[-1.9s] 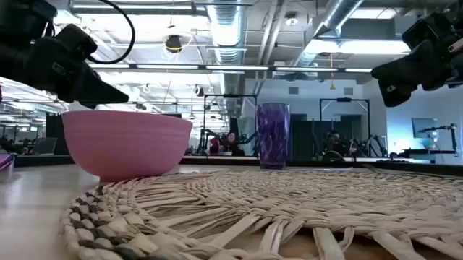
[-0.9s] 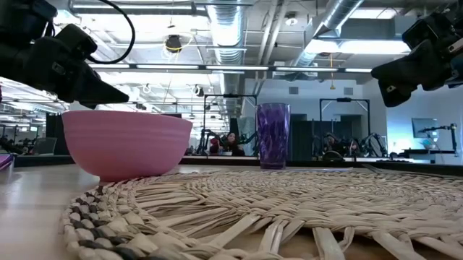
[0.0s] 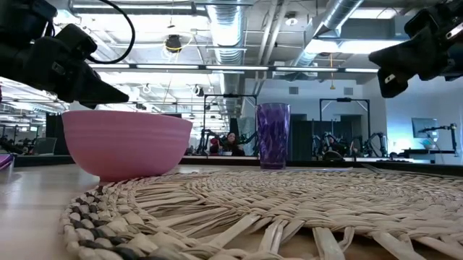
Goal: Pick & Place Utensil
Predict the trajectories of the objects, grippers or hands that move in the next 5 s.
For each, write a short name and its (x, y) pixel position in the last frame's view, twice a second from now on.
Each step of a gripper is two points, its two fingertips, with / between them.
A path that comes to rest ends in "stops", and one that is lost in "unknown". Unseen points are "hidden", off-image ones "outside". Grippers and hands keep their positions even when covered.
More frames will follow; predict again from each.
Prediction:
left gripper: (128, 98)/(126, 97) (129, 97)/(126, 96) (132, 87)/(129, 87) (138, 32)/(135, 28) (145, 9)/(137, 1) (148, 28)/(130, 3) (153, 59)/(127, 16) (152, 98)/(132, 45) (142, 112)/(129, 64) (127, 121)/(122, 90) (111, 130)/(116, 116)
right gripper: (369, 56)/(370, 58) (370, 51)/(370, 54) (365, 40)/(366, 42) (361, 35)/(358, 40) (364, 23)/(355, 36) (372, 17)/(358, 35) (378, 12)/(361, 33) stops

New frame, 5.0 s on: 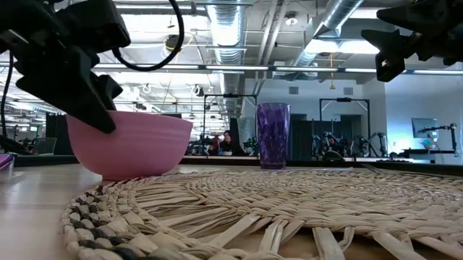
pink bowl: (130, 143) (171, 71) (210, 42) (318, 79) (350, 89) (368, 101) (370, 106) stops
woven placemat: (289, 211) (289, 211) (289, 211) (292, 211) (309, 210) (313, 209) stops
left gripper: (111, 130)/(116, 116) (148, 37)/(151, 33) (190, 0)/(192, 0) (318, 12)/(309, 12) (346, 42)/(336, 40) (345, 32)/(312, 35) (321, 9)/(283, 10) outside (218, 35)/(210, 29) (196, 66)/(191, 63) (190, 91)/(187, 90)

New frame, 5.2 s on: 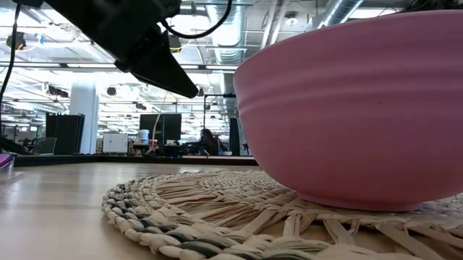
left gripper: (196, 93)/(193, 92) (202, 90)/(199, 90) (201, 85)/(198, 85) (201, 84)/(198, 84) (201, 83)/(199, 83) (202, 82)/(200, 82) (203, 77)/(201, 74) (207, 55)/(202, 42) (220, 39)/(200, 34) (237, 49)/(209, 45) (252, 65)/(219, 59)
right gripper: (376, 18)/(362, 35) (365, 69)/(351, 72) (394, 118)/(377, 116) (405, 154)/(389, 151) (406, 164)/(400, 162) (406, 145)/(402, 144) (389, 84)/(386, 84) (370, 61)/(367, 61) (369, 57)/(366, 57) (336, 55)/(332, 55) (312, 66)/(308, 66)

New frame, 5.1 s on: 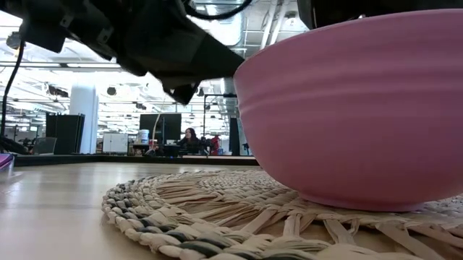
iridescent spoon: (1, 162) (1, 162) (1, 162) (1, 162) (1, 162) (1, 162) (1, 162) (1, 162) (1, 162) (1, 162) (31, 146)
left gripper: (255, 69)/(221, 62) (259, 70)/(230, 68) (262, 72)/(239, 75) (266, 74)/(247, 81) (253, 47)/(233, 52) (239, 21)/(218, 23) (218, 0)/(197, 0) (177, 0)/(159, 0) outside outside outside
right gripper: (307, 69)/(304, 69) (306, 73)/(302, 73) (305, 78)/(300, 78) (304, 83)/(298, 83) outside outside outside (334, 14)/(331, 20) (326, 29)/(323, 35) stops

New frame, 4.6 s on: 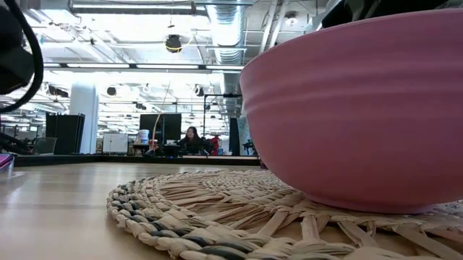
iridescent spoon: (1, 162) (39, 142) (76, 122) (211, 18) (310, 4) (311, 21) (313, 38) (314, 46) (310, 45) (296, 53) (297, 61)
left gripper: outside outside (18, 120)/(20, 114) (162, 14)/(163, 10) (293, 0)/(291, 0) (301, 8)/(298, 5) (309, 17)/(305, 11) (311, 16)/(305, 5) (310, 36)/(304, 25) (302, 63)/(293, 32) (303, 75)/(297, 45)
right gripper: (326, 29)/(323, 35) (325, 28)/(323, 34) (324, 27)/(322, 33) (324, 27)/(322, 32) (328, 14)/(326, 20) (336, 23)/(334, 28) (344, 33)/(341, 36) (347, 39)/(344, 42) (341, 43)/(338, 46) (337, 46)/(334, 50) (331, 61)/(327, 65)

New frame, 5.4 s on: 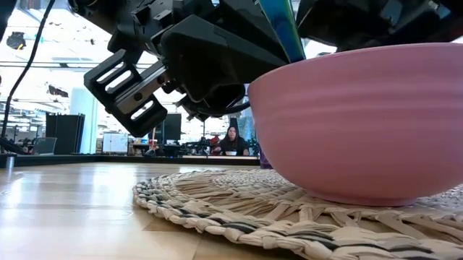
left gripper: (307, 82)/(302, 58) (303, 51)/(299, 36) (297, 0)/(293, 0) outside (285, 0)/(270, 0) (247, 1)/(232, 2) (217, 6)/(216, 14) (217, 8)/(216, 16) (216, 11)/(216, 19) (215, 17)/(215, 25) (214, 24)/(213, 30)
right gripper: (326, 76)/(322, 79) (323, 69)/(317, 70) (318, 58)/(307, 54) (314, 6)/(300, 5) (297, 45)/(284, 38) (296, 99)/(276, 96) (293, 126)/(266, 126) (302, 115)/(276, 115) (317, 112)/(291, 112) (342, 121)/(315, 121) (366, 130)/(338, 130)

